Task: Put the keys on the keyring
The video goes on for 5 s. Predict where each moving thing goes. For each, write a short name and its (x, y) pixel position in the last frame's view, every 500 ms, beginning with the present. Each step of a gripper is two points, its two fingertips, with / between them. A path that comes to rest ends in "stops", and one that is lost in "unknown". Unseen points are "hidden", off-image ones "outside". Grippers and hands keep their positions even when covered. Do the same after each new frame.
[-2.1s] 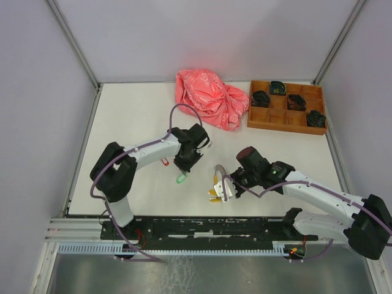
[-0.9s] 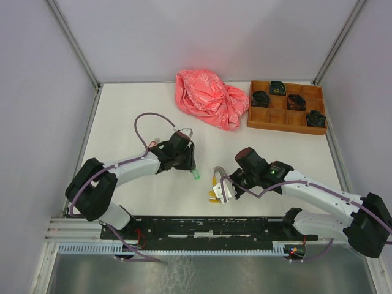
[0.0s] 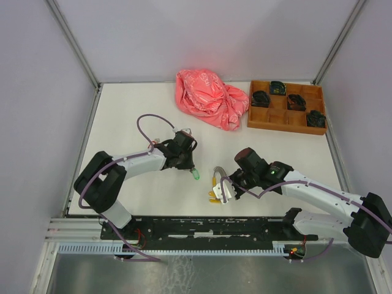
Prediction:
key with green tag: (193, 173) (193, 173) (193, 173) (195, 172) (193, 169) (187, 159) (193, 163) (204, 172) (210, 176) stops
robot's left gripper: (191, 166)/(193, 166) (192, 168)/(193, 168) (193, 167)/(194, 167) (194, 168)/(194, 168) (193, 166)/(193, 166) (187, 152)/(187, 152) (197, 156)/(197, 156) (206, 171)/(206, 171) (214, 174)/(214, 174) stops
robot's right gripper: (226, 186)/(226, 186) (226, 186)/(226, 186) (226, 187)/(226, 187) (226, 187)/(226, 187) (226, 187)/(226, 187) (227, 185)/(227, 185) (224, 177)/(224, 177) (223, 175)/(223, 175) stops

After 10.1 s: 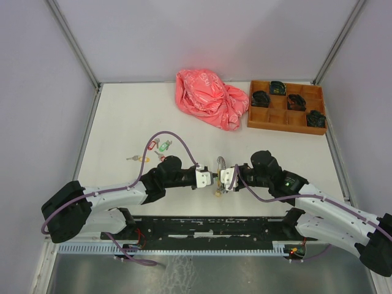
key with green tag: (215, 175) (215, 176) (215, 176) (215, 177) (216, 178) (218, 179) (219, 181) (220, 183) (221, 182) (219, 179) (215, 179)

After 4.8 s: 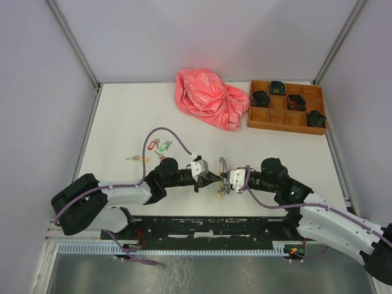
key with green tag: (219, 179) (210, 179) (201, 178) (200, 177) (201, 178) (201, 179) hidden hidden hidden (201, 179) (201, 179)
large keyring with tagged keys: (223, 177) (221, 176) (222, 176) (222, 176) (220, 178) (218, 181) (216, 182) (216, 183) (216, 183) (215, 178) (213, 178)
robot's left gripper: (221, 179)/(221, 179) (212, 176)/(212, 176) (201, 172)/(201, 172) (199, 168)/(202, 170) (205, 167)/(208, 171) (212, 170)/(213, 176) (215, 173)/(216, 177) (217, 177)/(217, 177) (216, 177)/(216, 177) (215, 171)/(215, 171) (214, 172)/(214, 172)

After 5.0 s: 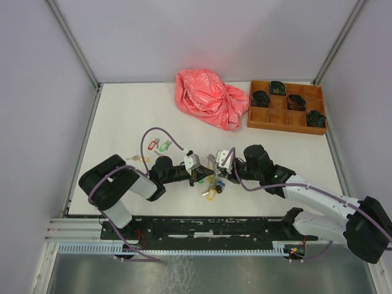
large keyring with tagged keys: (213, 178) (212, 179) (212, 179) (212, 179) (212, 179) (213, 181) (218, 181) (221, 182) stops
robot's left gripper: (214, 172)/(214, 172) (214, 173)/(214, 173) (214, 173)/(214, 173) (214, 174)/(214, 174) (214, 175)/(214, 175) (212, 167)/(213, 170) (198, 165)/(203, 170) (190, 170)/(198, 174) (195, 167)/(202, 170) (199, 169)/(203, 172) (199, 170)/(201, 172)
robot's right gripper: (218, 174)/(219, 170) (217, 173)/(218, 170) (216, 172)/(216, 172) (217, 173)/(217, 173) (217, 174)/(217, 174) (218, 173)/(218, 173) (222, 174)/(222, 174) (224, 177)/(224, 177) stops

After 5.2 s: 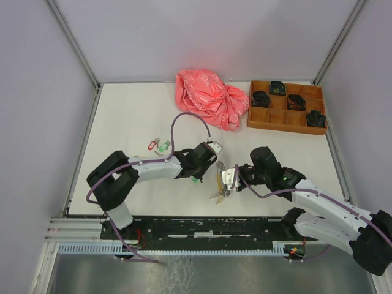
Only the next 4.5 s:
key with green tag: (197, 179) (197, 178) hidden hidden (203, 175) (206, 176) (209, 175) stops
robot's left gripper: (200, 171)/(201, 172) (198, 171)/(198, 171) (196, 168)/(196, 168) (200, 168)/(200, 168) (208, 175)/(208, 175) (212, 178)/(212, 178) (213, 178)/(213, 178) (215, 177)/(215, 177) stops

